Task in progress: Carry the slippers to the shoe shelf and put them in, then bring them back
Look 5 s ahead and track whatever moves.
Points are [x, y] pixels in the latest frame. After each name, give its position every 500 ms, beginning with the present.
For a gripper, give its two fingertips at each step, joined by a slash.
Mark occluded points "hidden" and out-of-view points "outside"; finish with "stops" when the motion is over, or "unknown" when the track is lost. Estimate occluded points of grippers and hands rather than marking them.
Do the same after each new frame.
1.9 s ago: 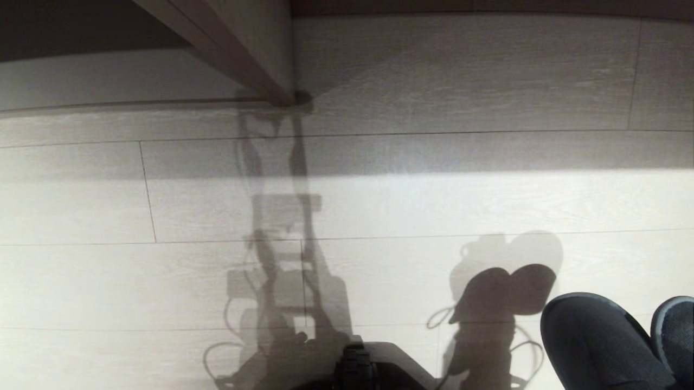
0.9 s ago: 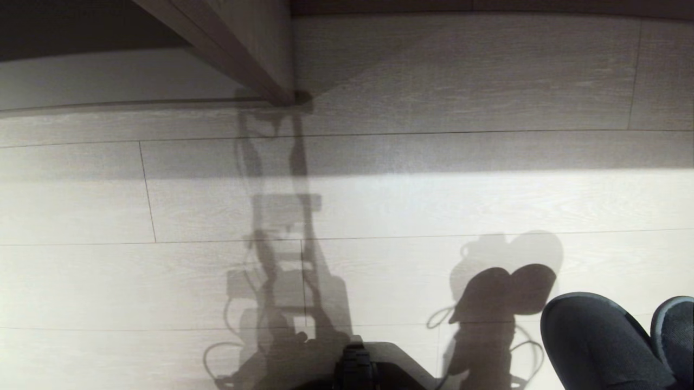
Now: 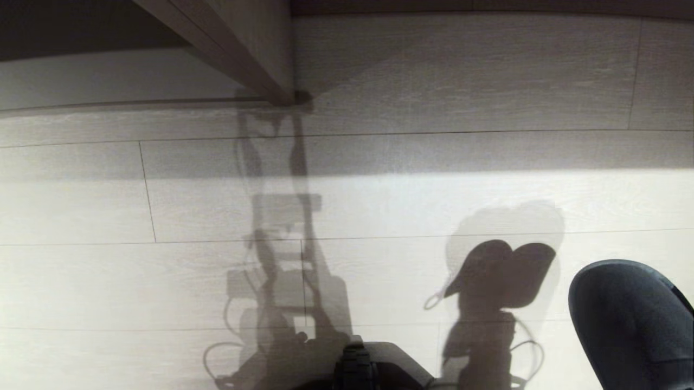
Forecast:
dark slipper with white tag: [637, 341] [656, 253] [631, 183] [603, 113] [579, 75] [574, 99] stops
dark slipper: hidden hidden hidden hidden hidden [669, 79] [649, 108] [634, 128] [631, 126] stops
robot's right gripper: outside outside outside outside outside [676, 34]/[679, 34] [631, 100]/[634, 100] [618, 126]/[620, 126] [607, 118]/[644, 117] [597, 123]/[654, 122] [596, 127]/[661, 126]

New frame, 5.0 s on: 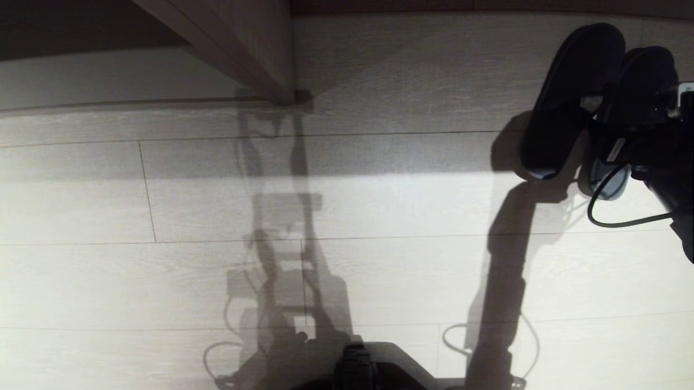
robot's right gripper: [596, 127]/[661, 126] [597, 137]/[666, 136] [607, 142]/[669, 139] [668, 145]/[671, 145] outside outside outside outside outside stops

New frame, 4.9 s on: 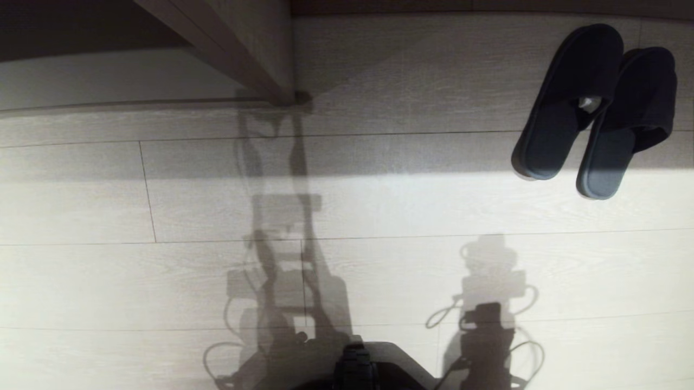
dark slipper with white tag: [573, 100] [561, 107] [532, 131] [510, 152] [493, 173] [479, 191] [468, 208] [460, 225] [453, 242] [448, 259] [445, 275]
dark slipper: [630, 121] [618, 127] [587, 147] [559, 167] [539, 185] [523, 203] [510, 219] [498, 235] [490, 251] [484, 268] [478, 284]

